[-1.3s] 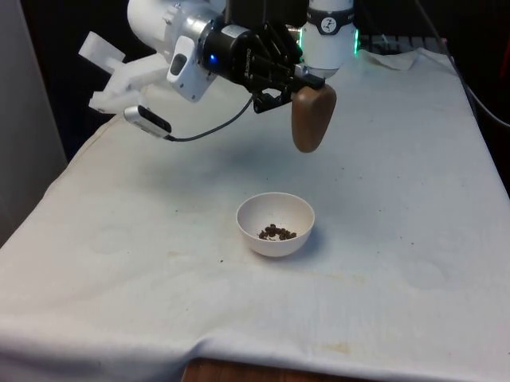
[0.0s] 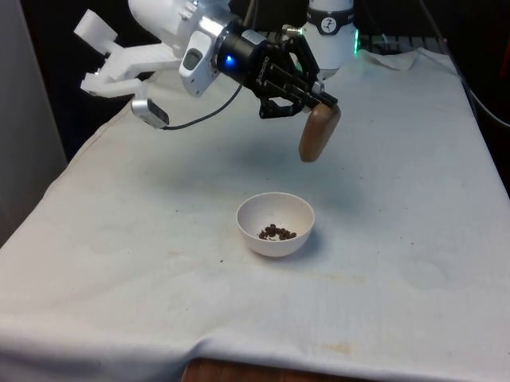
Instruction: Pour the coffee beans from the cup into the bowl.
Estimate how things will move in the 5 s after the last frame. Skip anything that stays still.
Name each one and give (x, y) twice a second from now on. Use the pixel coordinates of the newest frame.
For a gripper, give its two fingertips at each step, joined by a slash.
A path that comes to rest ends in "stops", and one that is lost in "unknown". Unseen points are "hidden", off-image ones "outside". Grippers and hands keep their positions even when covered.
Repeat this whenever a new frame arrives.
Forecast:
brown wooden cup: (320, 132) (320, 136) (318, 139) (316, 142) (312, 144) (307, 148) (300, 153) (293, 156) (285, 156) (277, 157) (272, 157)
black robot gripper: (329, 107)/(336, 102) (330, 111)/(338, 107) (328, 119)/(339, 113) (326, 123)/(337, 117) (323, 127)/(334, 122) (318, 131)/(329, 128) (312, 137)/(324, 135) (306, 141)/(317, 139) (298, 142)/(310, 140) (291, 143)/(302, 141) (286, 144)/(297, 143)

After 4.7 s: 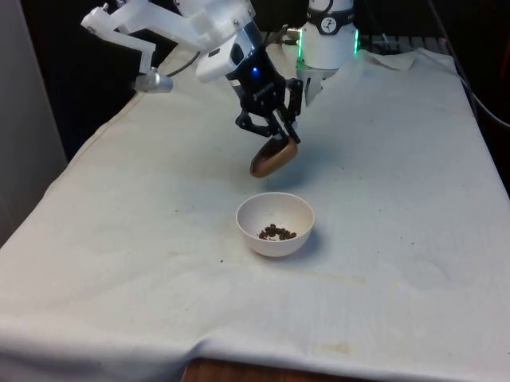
brown wooden cup: (274, 157) (271, 157) (268, 158) (265, 158) (261, 156) (257, 154) (253, 153) (253, 154) (257, 154) (261, 155) (264, 156)
black robot gripper: (288, 143)/(299, 142) (285, 145)/(296, 144) (283, 146)/(293, 146) (280, 148)/(290, 148) (276, 147)/(285, 146) (271, 146)/(279, 145) (267, 146)/(275, 144) (267, 146)/(275, 144) (269, 148)/(277, 146) (272, 150)/(281, 147) (275, 152)/(283, 149)

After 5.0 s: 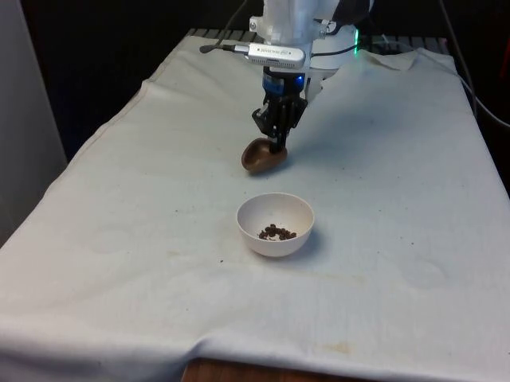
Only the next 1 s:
black robot gripper: (275, 152)/(283, 149) (265, 153)/(290, 143) (263, 146)/(296, 133)

